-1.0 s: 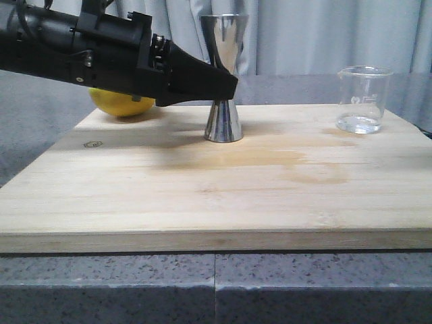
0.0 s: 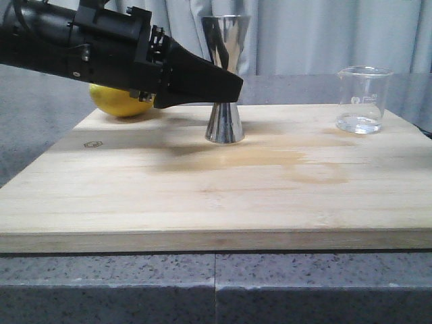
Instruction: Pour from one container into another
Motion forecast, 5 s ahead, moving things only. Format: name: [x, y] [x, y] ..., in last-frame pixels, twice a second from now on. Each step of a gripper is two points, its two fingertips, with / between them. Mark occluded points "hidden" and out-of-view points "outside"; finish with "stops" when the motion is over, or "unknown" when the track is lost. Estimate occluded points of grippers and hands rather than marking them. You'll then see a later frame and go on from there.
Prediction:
robot's left gripper: [228, 82]/[238, 90] [184, 69]/[194, 77] [10, 7]/[25, 7] outside stops

